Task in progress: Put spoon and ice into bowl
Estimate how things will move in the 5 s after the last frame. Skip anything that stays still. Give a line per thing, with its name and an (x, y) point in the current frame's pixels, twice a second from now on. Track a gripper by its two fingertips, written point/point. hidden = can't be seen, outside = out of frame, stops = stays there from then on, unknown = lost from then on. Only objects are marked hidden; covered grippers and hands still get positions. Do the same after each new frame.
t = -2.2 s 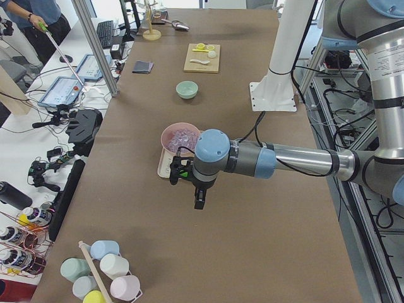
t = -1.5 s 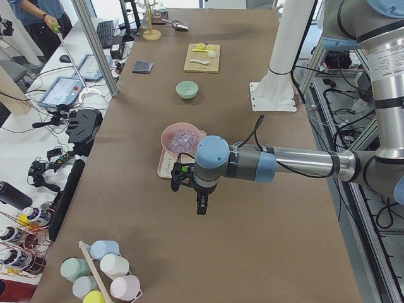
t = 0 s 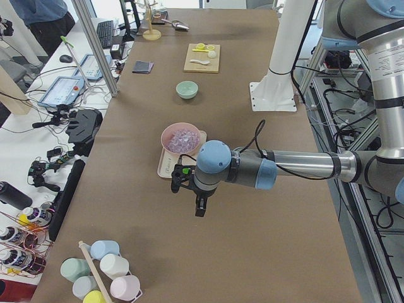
left gripper: (199, 217)/(200, 215) (196, 206)/(197, 204) (193, 196)/(194, 194) (187, 181)/(188, 179) (183, 160)/(184, 158) (183, 143)/(184, 141) (183, 140)/(184, 138) stops
right gripper: outside outside outside outside (198, 29)/(199, 28) (200, 45)/(201, 44) (199, 55)/(200, 53) (198, 62)/(199, 60) (196, 62)/(197, 60) (194, 62)/(195, 60) (191, 66)/(191, 64)

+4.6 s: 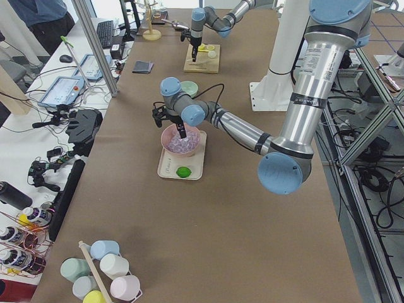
white spoon: (200, 62) (195, 67) (190, 73) (185, 78) (182, 81) hidden hidden hidden hidden hidden hidden
clear ice cube: (187, 139) (187, 139) (187, 139) (187, 139) (187, 137) (186, 131) (186, 128) (186, 131) stops
left gripper: (183, 138)/(184, 136) (185, 139)/(185, 137) (187, 140)/(187, 138) (188, 140)/(188, 138) (187, 138)/(188, 136) (186, 132)/(187, 130) (185, 129)/(186, 127) (185, 132)/(187, 130) stops
right gripper: (194, 62)/(194, 60) (189, 67)/(190, 65) (185, 73)/(186, 71) (181, 78)/(182, 76) (178, 79)/(180, 77) (176, 75)/(181, 73) (175, 71)/(183, 69) (177, 67)/(184, 64) (179, 63)/(186, 59) (180, 58)/(187, 55) (182, 54)/(189, 50)

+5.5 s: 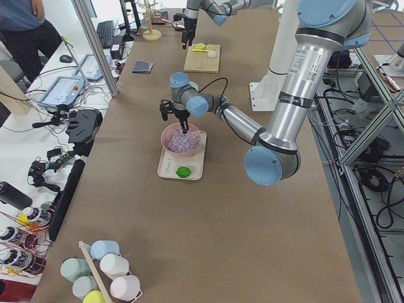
clear ice cube: (185, 132) (184, 114) (184, 96) (186, 90) (188, 89) hidden hidden hidden (187, 93) stops
left gripper: (184, 133)/(186, 131) (184, 115)/(185, 113) (183, 97)/(184, 95) (185, 91)/(186, 89) (187, 89)/(189, 87) (179, 107)/(179, 104) (167, 134)/(165, 130) (163, 170)/(161, 166) (170, 208)/(171, 205) (176, 218)/(178, 216) (178, 220)/(180, 218)
right gripper: (184, 49)/(190, 46) (187, 37)/(192, 34) (189, 25)/(193, 22) (193, 17)/(196, 15) (196, 15)/(197, 13) (196, 14)/(197, 12) outside outside outside outside outside

